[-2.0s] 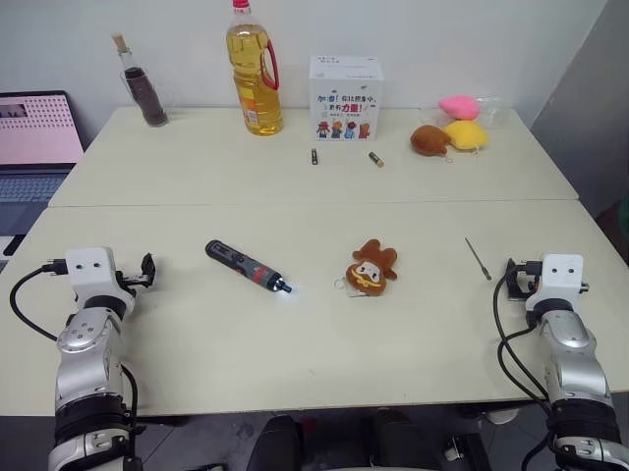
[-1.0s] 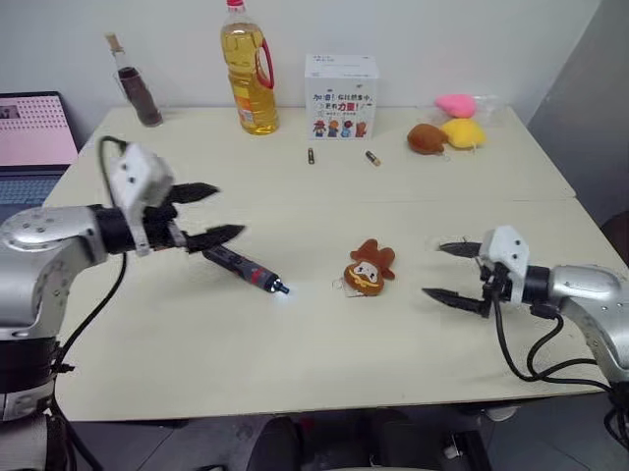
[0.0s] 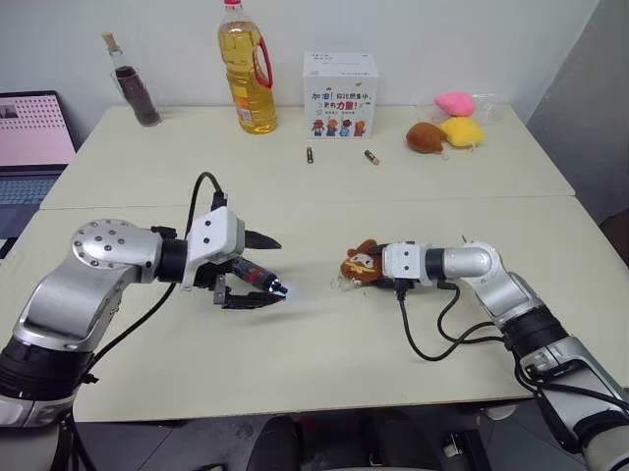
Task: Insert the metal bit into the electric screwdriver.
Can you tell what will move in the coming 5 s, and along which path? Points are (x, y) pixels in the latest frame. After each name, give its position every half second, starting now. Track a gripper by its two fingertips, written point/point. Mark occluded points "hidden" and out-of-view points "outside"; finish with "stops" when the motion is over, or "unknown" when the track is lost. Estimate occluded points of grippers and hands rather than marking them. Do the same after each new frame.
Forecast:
brown plush monkey keychain: (367, 264) (409, 163) (439, 168) (429, 182) (431, 188) (439, 190) (447, 192) stops
black and red electric screwdriver: (243, 269) (243, 269) (238, 270) (235, 272) (240, 269) (246, 267) (252, 264) (255, 265) (320, 154) (319, 194) (310, 213)
left gripper: (284, 298)/(282, 246) (299, 270)/(290, 219) (305, 263)/(293, 212) (298, 265)/(288, 215) (274, 276)/(272, 230) (262, 283)/(270, 243) (250, 289)/(267, 255) (251, 276)/(261, 260) (341, 154)/(326, 133) (333, 187)/(312, 182) (323, 204)/(299, 202)
right gripper: (362, 282)/(366, 253) (408, 176)/(419, 159) (428, 170)/(445, 158) (419, 168)/(453, 153) (392, 217)/(411, 180) (369, 267)/(386, 224) (346, 316)/(362, 268) (344, 314)/(359, 265) (353, 226)/(383, 179) (410, 214)/(443, 183) (465, 233)/(500, 211)

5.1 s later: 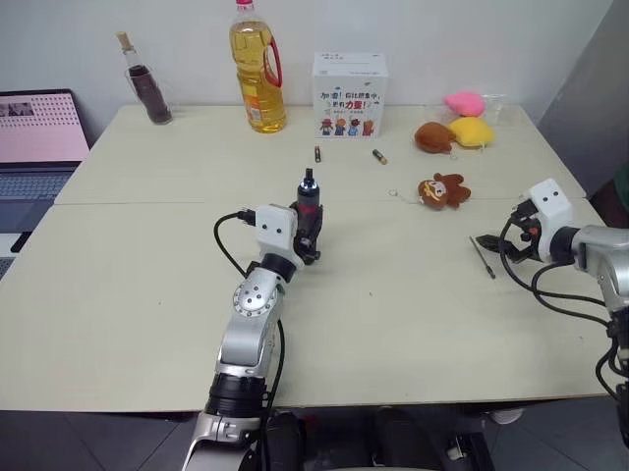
black and red electric screwdriver: (308, 216) (306, 223) (304, 228) (301, 231) (296, 228) (295, 224) (295, 223) (295, 223) (293, 224) stops
long metal bit: (483, 258) (480, 259) (476, 259) (457, 239) (382, 145) (334, 114) (309, 130) (299, 139) (291, 140) (283, 135) (279, 141)
left gripper: (320, 207)/(297, 204) (319, 214)/(295, 210) (317, 218)/(292, 215) (314, 221)/(289, 217) (309, 218)/(285, 215) (309, 215)/(284, 212) (309, 214)/(284, 211) (309, 214)/(284, 211) (307, 215)/(282, 212) (305, 217)/(280, 214) (304, 219)/(279, 216)
right gripper: (476, 238)/(511, 218) (476, 248)/(500, 231) (473, 256)/(487, 246) (455, 242)/(461, 237) (381, 153)/(385, 149) (330, 126)/(335, 122) (307, 142)/(312, 138) (297, 149)/(302, 145) (288, 150)/(293, 146) (280, 146)/(285, 142) (276, 151)/(281, 147)

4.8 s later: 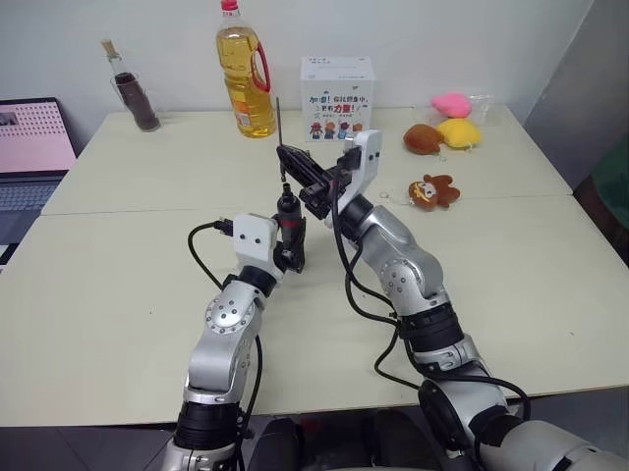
long metal bit: (280, 139) (278, 143) (281, 140) (280, 139) (278, 143) (278, 144) (280, 146) (282, 147) (283, 154) stops
right gripper: (277, 150)/(282, 146) (275, 153)/(280, 149) (278, 150)/(283, 146) (277, 150)/(281, 146) (275, 153)/(279, 149) (275, 154)/(280, 150) (277, 155)/(282, 151) (279, 156)/(284, 152) (279, 162)/(284, 157) stops

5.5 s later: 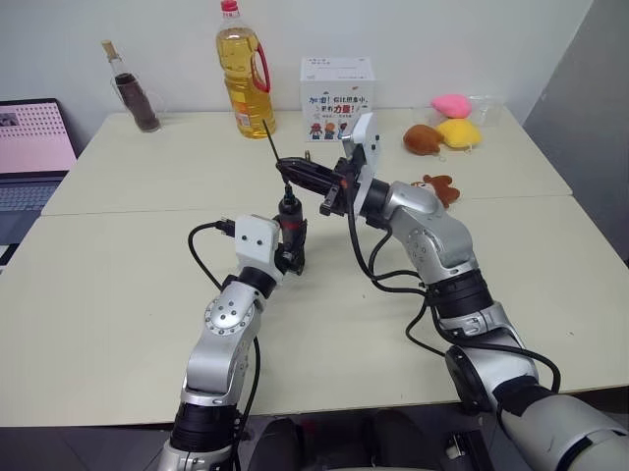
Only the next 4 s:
black and red electric screwdriver: (292, 229) (293, 230) (293, 230) (292, 230) (293, 230) (278, 181) (273, 169) (276, 209) (277, 235)
long metal bit: (276, 154) (281, 152) (291, 153) (288, 158) (287, 160) (294, 100) (323, 107) (338, 185) (342, 233)
left gripper: (306, 221)/(280, 218) (307, 221)/(281, 218) (307, 221)/(281, 218) (306, 221)/(280, 218) (306, 221)/(281, 218) (294, 177)/(271, 166) (292, 173)/(276, 151) (295, 221)/(287, 196) (283, 249)/(278, 204)
right gripper: (276, 166)/(280, 161) (281, 166)/(285, 161) (288, 169)/(291, 164) (286, 175)/(290, 170) (286, 193)/(295, 182) (345, 208)/(368, 182) (388, 237)/(418, 202) (394, 257)/(423, 220) (401, 267)/(428, 229)

